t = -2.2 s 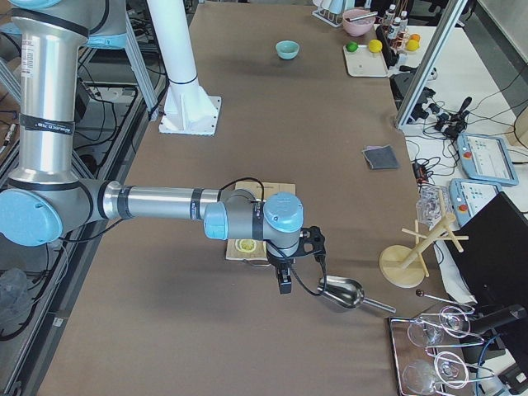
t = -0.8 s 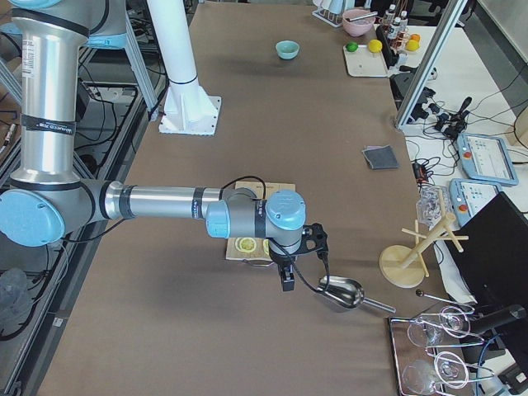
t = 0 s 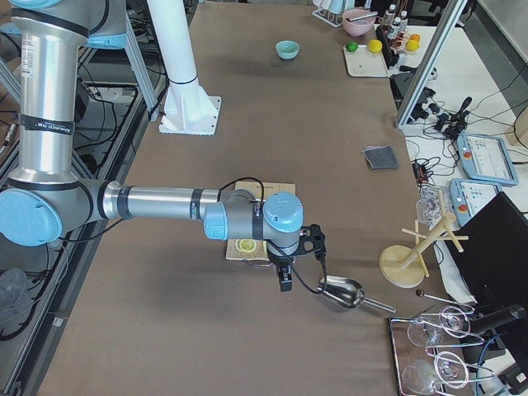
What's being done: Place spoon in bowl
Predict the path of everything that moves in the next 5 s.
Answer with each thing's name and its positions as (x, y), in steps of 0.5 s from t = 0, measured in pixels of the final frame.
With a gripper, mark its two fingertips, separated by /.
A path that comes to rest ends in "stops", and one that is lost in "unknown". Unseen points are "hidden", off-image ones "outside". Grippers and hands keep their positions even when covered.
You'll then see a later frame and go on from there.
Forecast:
mint green bowl: (287, 49) (287, 49) (287, 49) (287, 49) (287, 49) (287, 49) (287, 49) (289, 50) (291, 51) (294, 52) (294, 65)
robot's left gripper: outside outside outside outside (287, 9)/(286, 16) (285, 28)/(284, 34) (287, 36)/(286, 43) (286, 42)/(284, 47) (285, 48)/(285, 49) (289, 47)/(289, 48) (294, 60)/(294, 60)
robot's right gripper: (279, 256)/(284, 285) (280, 250)/(285, 279) (277, 252)/(282, 281) (279, 243)/(284, 272) (281, 217)/(284, 243) (280, 213)/(283, 238) (279, 213)/(282, 239) (279, 213)/(282, 238) (279, 212)/(282, 238) (280, 205)/(282, 229) (278, 194)/(281, 216)

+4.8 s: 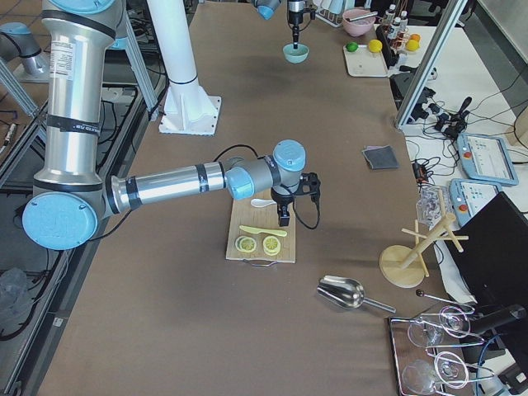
white spoon: (267, 203) (267, 203) (267, 203) (267, 203) (267, 203) (267, 201) (267, 200) (278, 172) (281, 140) (281, 110) (283, 110)
mint green bowl: (295, 53) (292, 78) (289, 97) (286, 105) (283, 112) stops
robot's left gripper: (292, 51)/(292, 51) (291, 73)/(291, 73) (284, 97)/(284, 98) (280, 105)/(280, 106) (278, 108)/(278, 108) (277, 108)/(277, 109) (278, 101)/(279, 108) (288, 77)/(288, 85) (302, 48)/(300, 57) (304, 32)/(301, 41) (301, 29)/(299, 37)
robot's right gripper: (279, 199)/(281, 223) (277, 190)/(280, 211) (273, 189)/(275, 209) (276, 190)/(278, 209) (275, 193)/(277, 207) (275, 198)/(276, 204) (275, 198)/(275, 201) (285, 172)/(285, 176) (288, 130)/(288, 133) (287, 108)/(287, 111) (290, 107)/(291, 110)

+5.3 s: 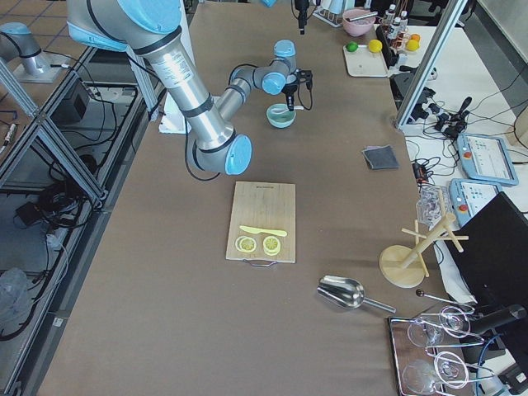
robot's left gripper: (301, 28)/(299, 37) (301, 28)/(299, 37) (304, 21)/(301, 30) outside/(298, 4) outside stops
robot's right gripper: (291, 108)/(291, 110) (290, 105)/(291, 113) (294, 109)/(295, 125) (295, 154)/(299, 172) (282, 209)/(288, 231) (275, 235)/(280, 260) (273, 241)/(277, 267) stops

